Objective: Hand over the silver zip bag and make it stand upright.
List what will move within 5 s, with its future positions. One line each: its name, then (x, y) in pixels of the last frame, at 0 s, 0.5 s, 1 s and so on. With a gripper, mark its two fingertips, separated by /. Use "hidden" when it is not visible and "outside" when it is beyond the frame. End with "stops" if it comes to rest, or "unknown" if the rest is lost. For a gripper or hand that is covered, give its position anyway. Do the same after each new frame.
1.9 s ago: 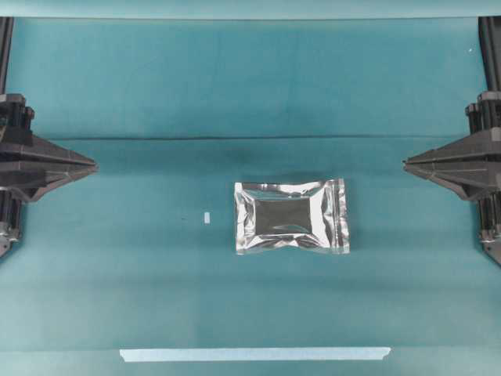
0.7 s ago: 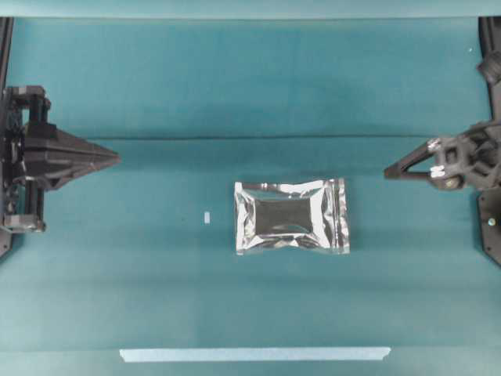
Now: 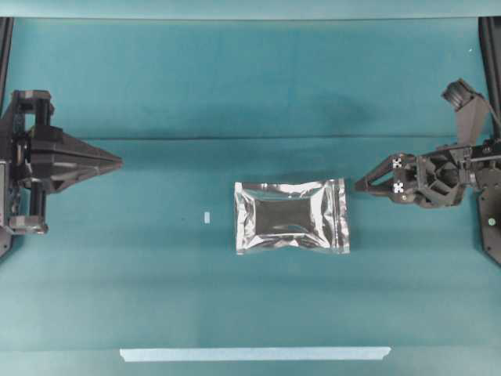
silver zip bag: (291, 216) (291, 216) (291, 216) (291, 216) (291, 216) (291, 216) (290, 216) (292, 215) (293, 209) (286, 204) (276, 205)
robot's left gripper: (122, 161)/(122, 161) (123, 162)/(123, 162) (122, 162)/(122, 162) (122, 161)/(122, 161) (122, 162)/(122, 162) (122, 161)/(122, 161) (122, 162)/(122, 162) (123, 162)/(123, 162) (124, 157)/(124, 157) (124, 146)/(124, 166) (142, 138)/(144, 189)
robot's right gripper: (353, 185)/(377, 190) (341, 197)/(369, 199) (324, 211)/(352, 213) (316, 211)/(345, 212) (316, 214)/(345, 215) (318, 215)/(340, 216) (327, 215)/(329, 215) (325, 212)/(327, 211) (320, 190)/(322, 188) (294, 194)/(296, 190) (283, 196)/(284, 192)

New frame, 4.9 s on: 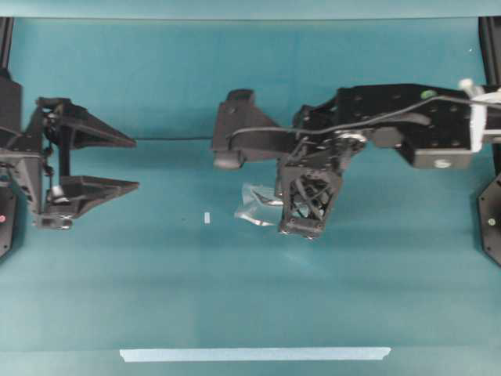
silver zip bag: (278, 205) (265, 204) (263, 203) (262, 202) stops
robot's left gripper: (139, 136)/(141, 188) (150, 144)/(153, 194) (150, 144)/(153, 194) (149, 144)/(153, 194) (149, 144)/(153, 194) (164, 153)/(166, 202) (186, 163)/(190, 211) (197, 172)/(201, 219) (208, 178)/(213, 224) (226, 174)/(233, 218) (244, 184)/(251, 227)
robot's right gripper: (284, 196)/(285, 192) (268, 188)/(267, 184) (268, 188)/(268, 184) (262, 185)/(262, 180) (264, 185)/(264, 181) (263, 187)/(262, 183) (261, 187)/(261, 182) (264, 188)/(263, 184) (261, 193)/(260, 189) stops

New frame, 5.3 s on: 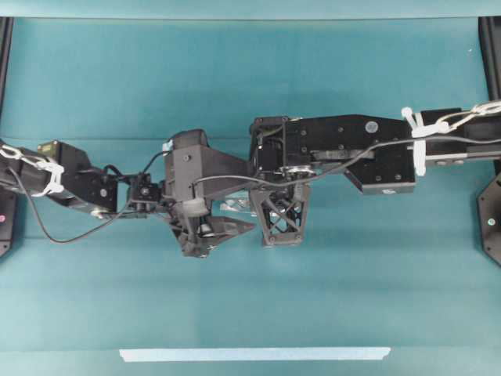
robot's left gripper: (253, 184)/(261, 227) (262, 189)/(268, 223) (262, 197)/(265, 215) (261, 198)/(264, 216) (261, 199)/(264, 215) (260, 200)/(262, 214) (259, 202)/(260, 216) (259, 206)/(260, 220) stops
robot's right gripper: (262, 197)/(262, 193) (262, 197)/(262, 193) (263, 197)/(262, 193) (263, 197)/(262, 192) (263, 220)/(261, 174) (272, 217)/(276, 163) (308, 211)/(316, 156) (332, 211)/(337, 155) (342, 211)/(347, 154) stops

